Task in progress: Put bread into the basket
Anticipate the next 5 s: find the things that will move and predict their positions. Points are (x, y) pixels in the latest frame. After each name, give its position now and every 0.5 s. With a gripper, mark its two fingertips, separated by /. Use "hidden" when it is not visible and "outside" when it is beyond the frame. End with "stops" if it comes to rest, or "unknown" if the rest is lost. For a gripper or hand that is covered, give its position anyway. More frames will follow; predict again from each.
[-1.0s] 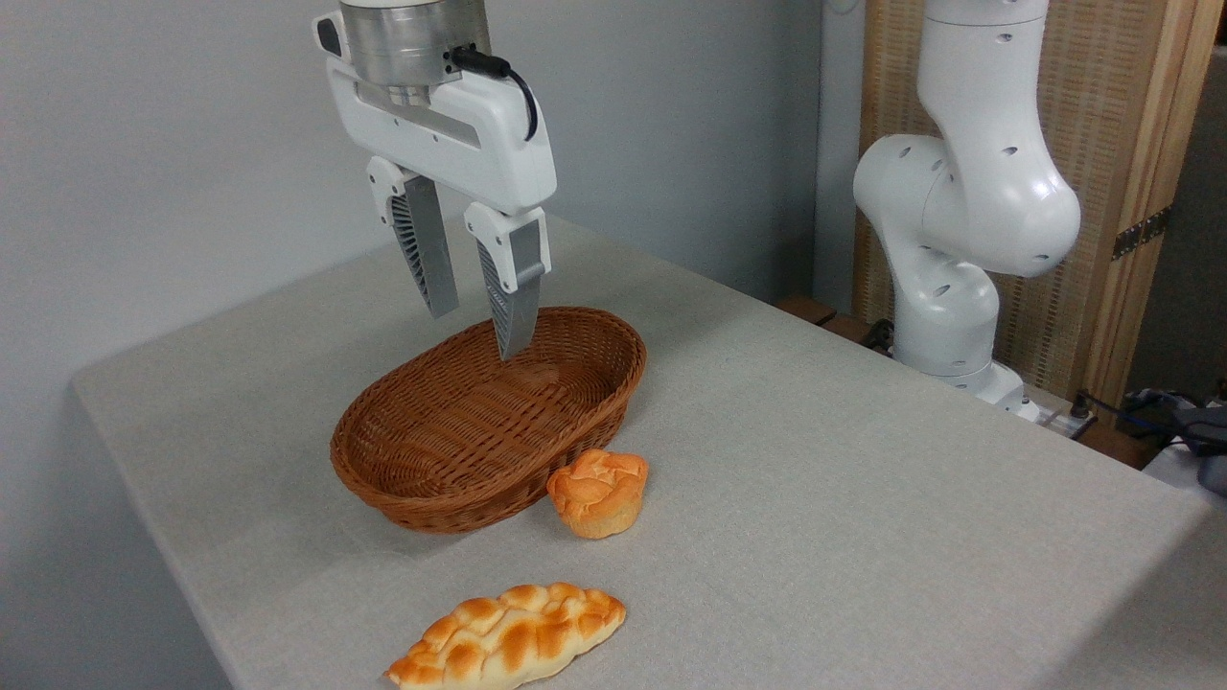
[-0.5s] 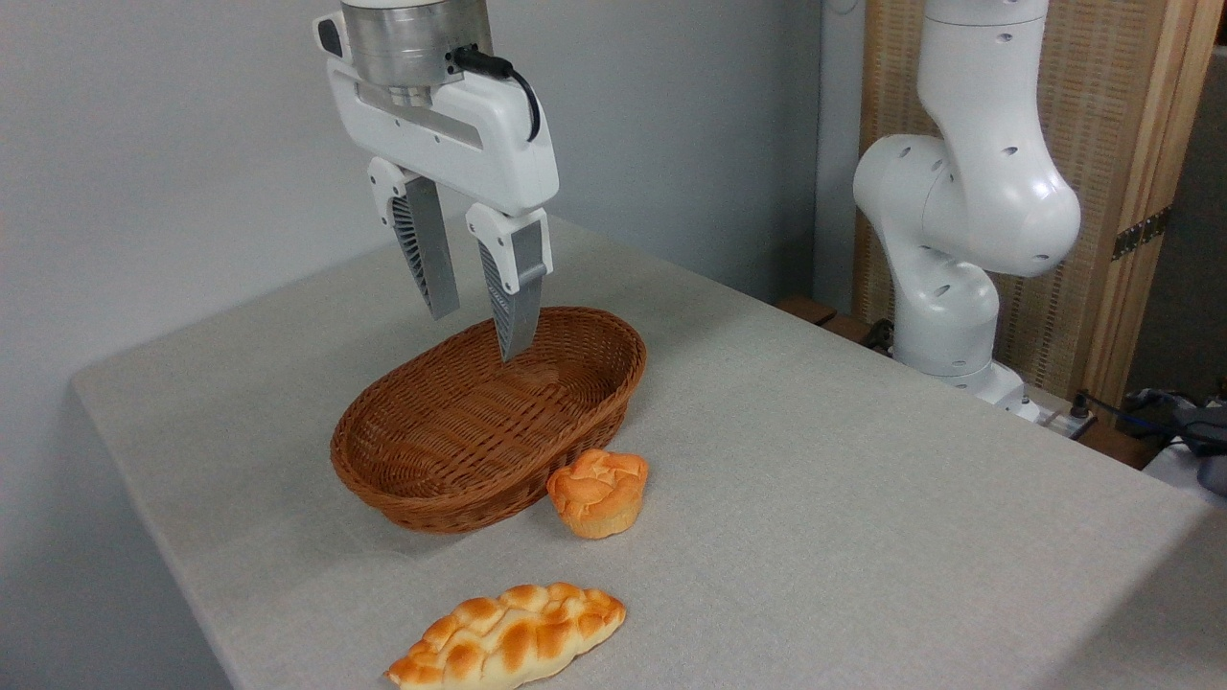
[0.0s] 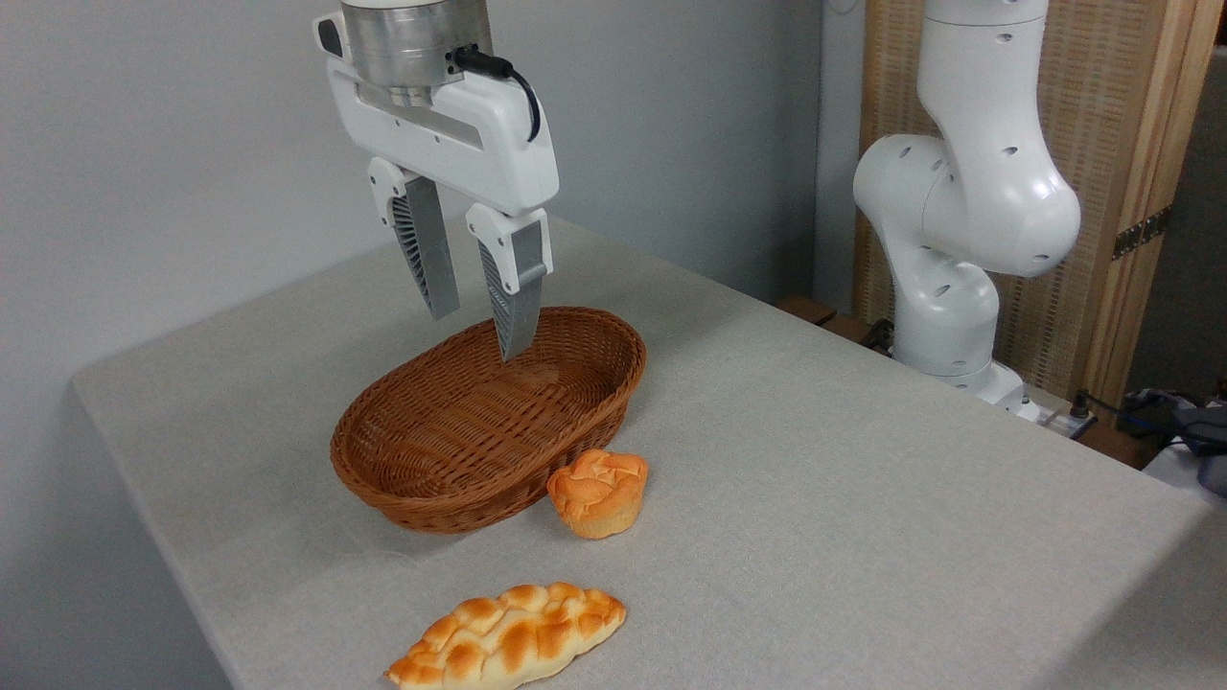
long braided bread: (510, 638) (510, 638) (510, 638) (510, 638) (510, 638) (510, 638) (510, 638) (510, 638) (503, 629) (471, 562) (459, 421)
robot gripper: (445, 314)/(518, 357) (447, 317)/(520, 359) (456, 342)/(526, 383) (468, 420)/(526, 469) (497, 538)/(546, 597) (506, 592)/(553, 652) (509, 610)/(556, 670) (516, 620)/(549, 660) (514, 614)/(541, 645) (488, 543)/(515, 573) (474, 404)/(501, 431)

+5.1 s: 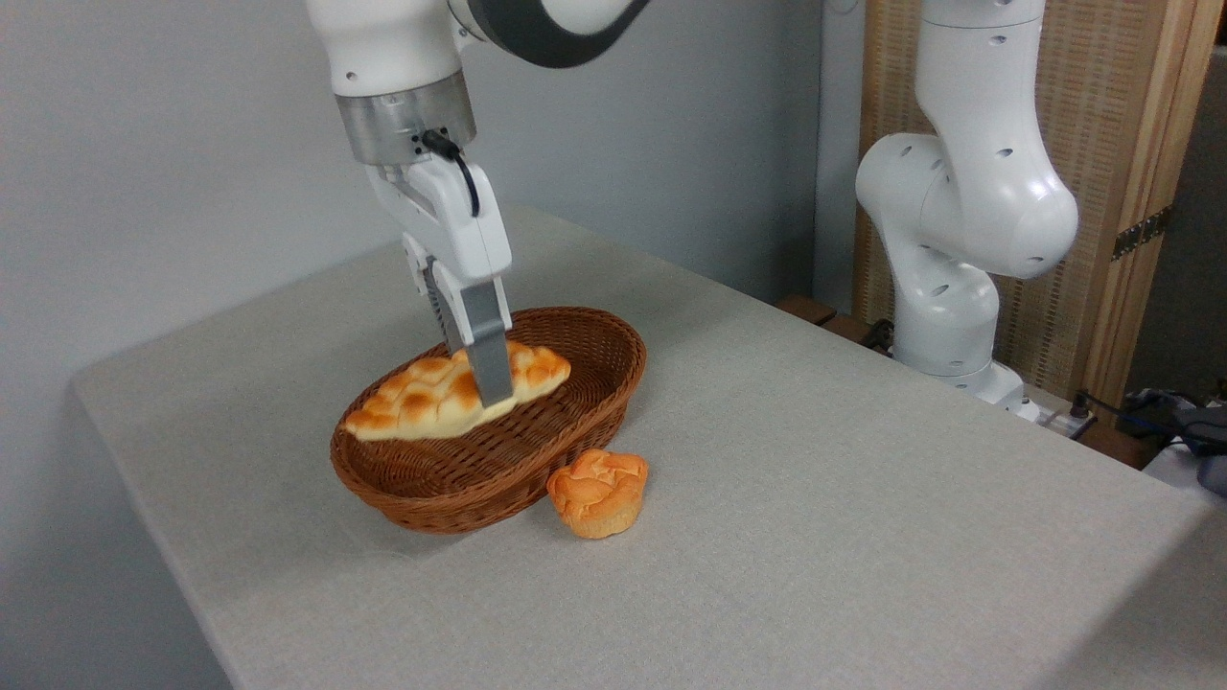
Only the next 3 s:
long braided bread: (456, 393) (473, 362) (487, 378) (486, 383) (492, 406) (508, 441) (508, 441)
robot gripper: (472, 376)/(498, 402) (485, 347)/(510, 368) (495, 363)/(520, 384) (494, 364)/(520, 387) (489, 358)/(520, 385) (470, 337)/(512, 372) (449, 291)/(521, 332)

